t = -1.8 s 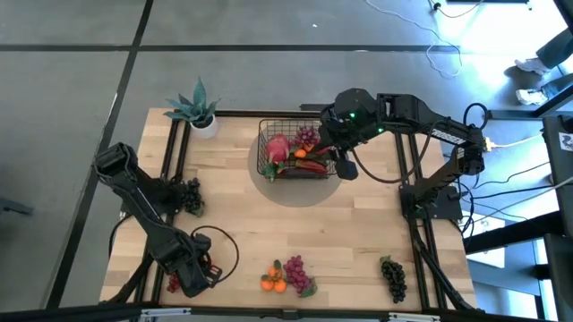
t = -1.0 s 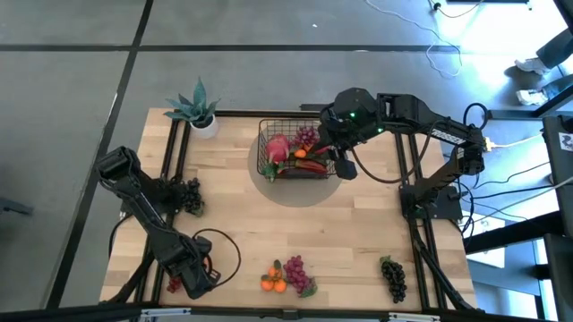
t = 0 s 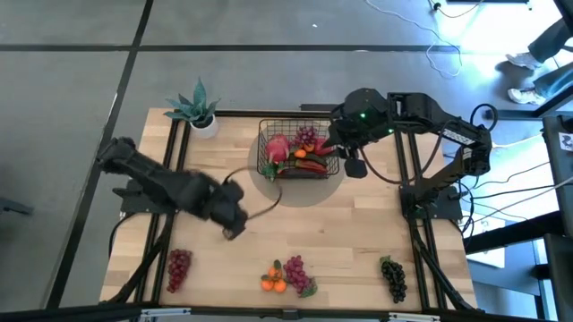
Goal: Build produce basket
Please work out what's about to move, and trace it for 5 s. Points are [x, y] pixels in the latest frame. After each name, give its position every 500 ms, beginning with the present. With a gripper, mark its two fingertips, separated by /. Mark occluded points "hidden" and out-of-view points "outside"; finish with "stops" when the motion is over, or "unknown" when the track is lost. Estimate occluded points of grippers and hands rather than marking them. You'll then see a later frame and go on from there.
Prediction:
tangerine cluster: hidden [280, 155] [302, 156] [301, 159] [300, 163] stops
robot's left gripper: [229, 212]/[229, 212] [276, 155]/[276, 155] [298, 148]/[298, 148] [301, 163]/[301, 163] [299, 162]/[300, 164] [299, 154]/[300, 157] [283, 156]/[284, 160] [264, 185]/[265, 190] [252, 221]/[251, 226] [243, 233]/[243, 238] [237, 239]/[237, 244]
robot's right gripper: [323, 156]/[322, 150] [326, 149]/[326, 142] [327, 143]/[327, 137] [327, 144]/[327, 137] [327, 144]/[327, 137] [331, 142]/[331, 136] [338, 163]/[336, 157] [330, 209]/[327, 203] [313, 240]/[311, 234] [305, 252]/[303, 246] [295, 268]/[292, 262]

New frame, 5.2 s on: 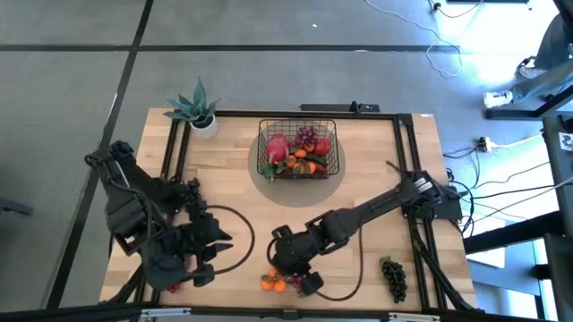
tangerine cluster: [273, 278] [273, 278] [273, 278] [273, 278] [273, 278] [272, 277] [270, 273] [269, 269] [274, 247] [293, 190] [307, 154]
robot's left gripper: [233, 241]/[233, 247] [231, 242]/[231, 247] [230, 241]/[231, 247] [230, 241]/[231, 247] [230, 241]/[231, 247] [230, 241]/[231, 247] [230, 243]/[230, 249] [227, 239]/[227, 245] [217, 244]/[217, 250] [222, 230]/[222, 236] [237, 188]/[240, 193]
robot's right gripper: [284, 274]/[281, 268] [280, 277]/[277, 272] [281, 276]/[278, 271] [281, 275]/[277, 271] [279, 276]/[276, 271] [278, 276]/[277, 274] [278, 275]/[278, 275] [275, 269]/[275, 269] [283, 246]/[283, 246] [307, 198]/[307, 198] [316, 137]/[316, 137]

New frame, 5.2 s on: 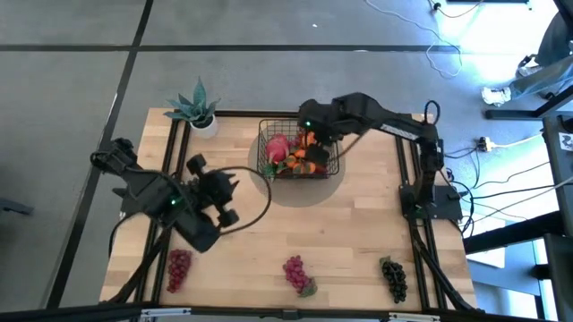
tangerine cluster: [312, 145] [307, 155] [306, 157] [305, 159] stops
robot's left gripper: [237, 177]/[240, 182] [237, 168]/[239, 172] [237, 166]/[239, 171] [237, 166]/[239, 171] [234, 173]/[237, 177] [228, 189]/[230, 193] [220, 205]/[222, 209] [214, 215]/[216, 220] [217, 216]/[218, 221] [225, 216]/[227, 221] [228, 213]/[229, 217]
robot's right gripper: [320, 136]/[320, 136] [323, 153]/[323, 153] [321, 156]/[321, 156] [320, 158]/[322, 153] [316, 151]/[318, 144] [311, 161]/[312, 153] [324, 227]/[324, 218] [347, 265]/[352, 258] [374, 266]/[380, 261] [385, 266]/[391, 260] [389, 269]/[394, 264]

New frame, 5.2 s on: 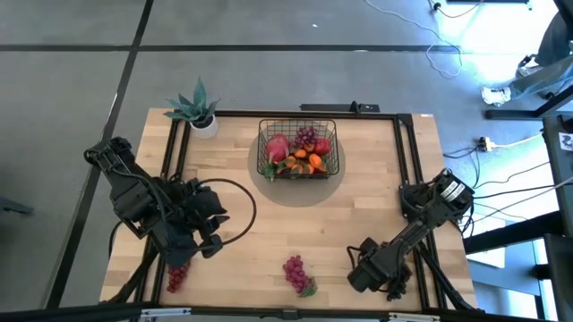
black grape bunch: [393, 278] [393, 278] [394, 280] [393, 280] [384, 274] hidden [322, 217] [317, 193] [310, 162] [306, 150] [304, 152]
robot's left gripper: [228, 213]/[230, 217] [229, 214]/[231, 218] [229, 214]/[231, 218] [229, 214]/[231, 218] [229, 214]/[230, 218] [229, 214]/[230, 219] [229, 214]/[230, 219] [229, 214]/[231, 219] [234, 203]/[236, 207] stops
robot's right gripper: [390, 268]/[395, 263] [391, 268]/[396, 263] [392, 265]/[393, 264] [390, 263]/[390, 263] [386, 254]/[386, 254] [368, 243]/[368, 243] [337, 220]/[337, 220] [315, 156]/[315, 156] [325, 120]/[325, 120] [324, 132]/[324, 132] [326, 132]/[326, 131]

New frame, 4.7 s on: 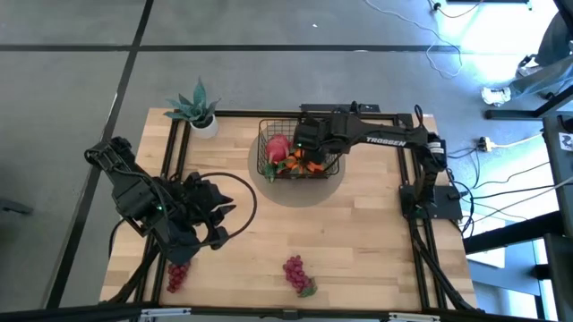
red grape bunch: [178, 268] [178, 268] [178, 268] [178, 268] hidden hidden hidden hidden hidden hidden [205, 259]
robot's left gripper: [235, 201]/[237, 206] [234, 202]/[236, 207] [234, 203]/[236, 207] [224, 220]/[227, 224] [210, 247]/[213, 250] [188, 258]/[192, 260] [177, 261]/[181, 263] [178, 261]/[182, 263] [179, 260]/[182, 262] [181, 261]/[181, 261] [201, 258]/[201, 258]
robot's right gripper: [325, 131]/[325, 130] [325, 133]/[327, 131] [322, 131]/[326, 125] [314, 140]/[318, 132] [317, 184]/[319, 175] [320, 196]/[321, 187] [319, 196]/[321, 187] [319, 196]/[321, 187] [320, 196]/[322, 187] [320, 196]/[322, 187] [324, 197]/[326, 188]

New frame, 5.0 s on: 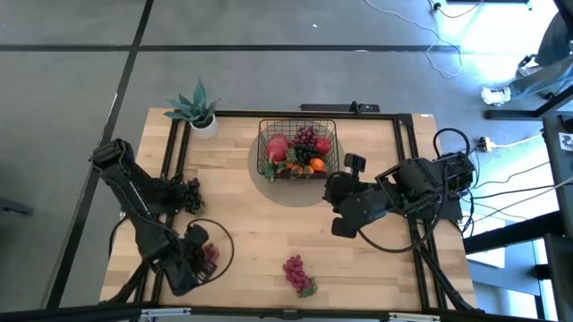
red grape bunch: [205, 259] [232, 209] [252, 179] [272, 150] [280, 145] [280, 147] [279, 146] [279, 146] [278, 146] [275, 149] [274, 150]
robot's left gripper: [201, 258]/[201, 258] [227, 207]/[227, 207] [245, 146]/[245, 146] [270, 125]/[270, 125] [279, 133]/[279, 133] [277, 132]/[279, 135] [271, 124]/[274, 128] [266, 129]/[269, 133] [245, 168]/[248, 172] [229, 206]/[232, 211] [226, 213]/[228, 218]
robot's right gripper: [324, 197]/[326, 188] [328, 196]/[330, 186] [328, 195]/[330, 186] [328, 195]/[330, 186] [328, 195]/[330, 186] [328, 195]/[330, 186] [328, 196]/[330, 186] [329, 196]/[330, 187] [331, 208]/[332, 199] [331, 248]/[331, 240] [302, 266]/[304, 260]

